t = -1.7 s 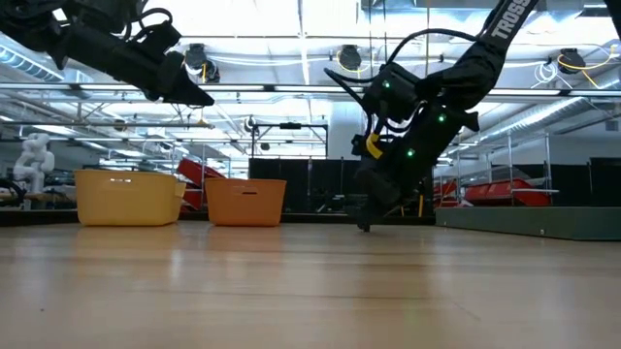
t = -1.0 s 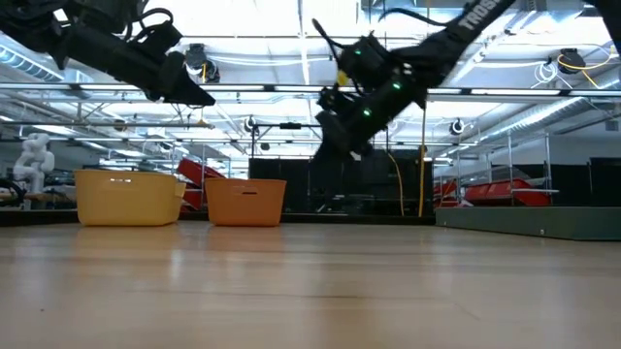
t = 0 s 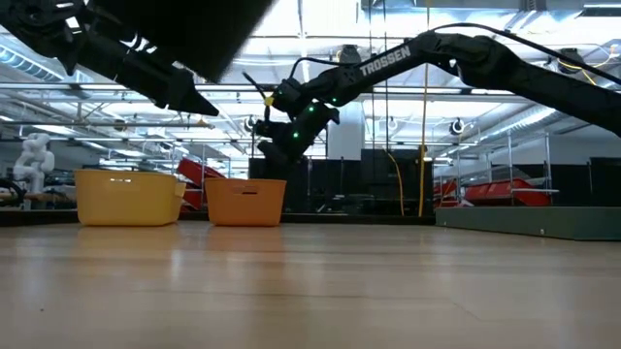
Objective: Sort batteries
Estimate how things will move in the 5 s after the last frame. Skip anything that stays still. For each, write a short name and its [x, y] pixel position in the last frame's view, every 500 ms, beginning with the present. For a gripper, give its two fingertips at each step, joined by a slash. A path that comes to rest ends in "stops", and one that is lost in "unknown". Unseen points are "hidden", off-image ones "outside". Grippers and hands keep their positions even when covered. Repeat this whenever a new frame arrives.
orange plastic bin: [245, 202] [245, 202] [254, 197] [251, 202] [251, 202] [251, 202] [259, 202] stops
yellow plastic bin: [129, 198] [129, 198] [129, 198] [129, 198] [129, 198] [140, 198] [148, 198] stops
robot's left gripper: [215, 112]/[218, 113] [215, 112]/[218, 113] [208, 125]/[211, 125] [178, 149]/[182, 149] [161, 200]/[165, 201] [180, 203]/[181, 201] [189, 196]/[188, 193] [202, 179]/[201, 178] [203, 140]/[203, 138] [208, 130]/[208, 130] [184, 118]/[184, 116]
robot's right gripper: [259, 185]/[259, 185] [261, 188]/[266, 188] [286, 195]/[288, 192] [257, 182]/[259, 179] [260, 183]/[262, 182] [266, 187]/[266, 187] [281, 190]/[278, 192] [249, 150]/[250, 151] [265, 132]/[266, 132] [326, 116]/[327, 117] [377, 108]/[378, 109]

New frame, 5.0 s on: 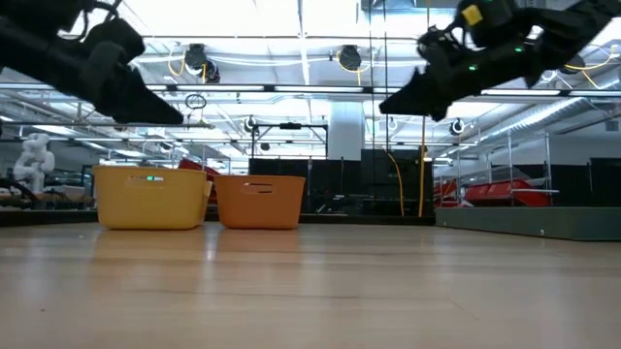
robot's left gripper: [184, 118]/[184, 116] [171, 98]/[171, 98] [164, 102]/[164, 102] [155, 92]/[155, 92] [150, 88]/[150, 87] stops
robot's right gripper: [377, 108]/[378, 109] [426, 105]/[426, 108] [446, 111]/[446, 111] [459, 93]/[459, 93] [468, 71]/[468, 71] [464, 79]/[464, 79] stops

